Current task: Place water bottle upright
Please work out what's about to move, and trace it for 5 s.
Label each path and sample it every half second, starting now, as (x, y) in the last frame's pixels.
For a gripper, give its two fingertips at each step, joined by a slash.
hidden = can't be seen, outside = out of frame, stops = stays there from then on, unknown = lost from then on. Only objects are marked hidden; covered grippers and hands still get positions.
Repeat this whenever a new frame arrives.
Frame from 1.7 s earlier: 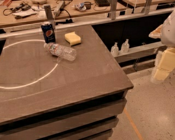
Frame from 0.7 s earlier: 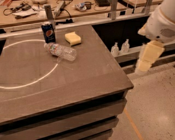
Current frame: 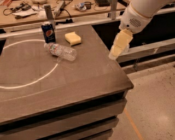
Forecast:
robot gripper with yellow fingers: (112, 57)/(121, 28) (99, 50)/(111, 26) (86, 43)/(102, 25) (77, 38)/(96, 24) (76, 38)/(97, 25) (65, 39)/(88, 29) (56, 41)/(81, 31) (49, 45)/(74, 34) (43, 50)/(66, 37) (42, 54)/(60, 41) (47, 54)/(55, 46)

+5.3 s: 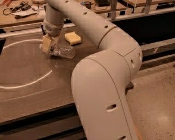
clear plastic water bottle: (58, 50) (54, 46) (51, 42) (51, 38) (54, 37) (60, 39) (66, 40) (67, 41) (68, 42) (69, 43) (70, 43)
robot gripper with yellow fingers: (46, 52)/(54, 44) (43, 47)/(49, 40) (40, 41)/(45, 33) (40, 36)/(45, 27) (48, 34)/(51, 25) (54, 35)/(57, 27) (61, 37)/(63, 28) (62, 38)/(64, 30) (64, 39)/(65, 31) (65, 39)/(67, 32) (67, 40)/(69, 32)

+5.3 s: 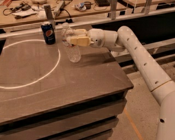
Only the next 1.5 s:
clear plastic water bottle: (71, 43) (74, 43) stops
robot gripper with yellow fingers: (68, 40)/(70, 32) (76, 46)/(76, 29) (81, 48)/(80, 27) (84, 48)/(82, 27)

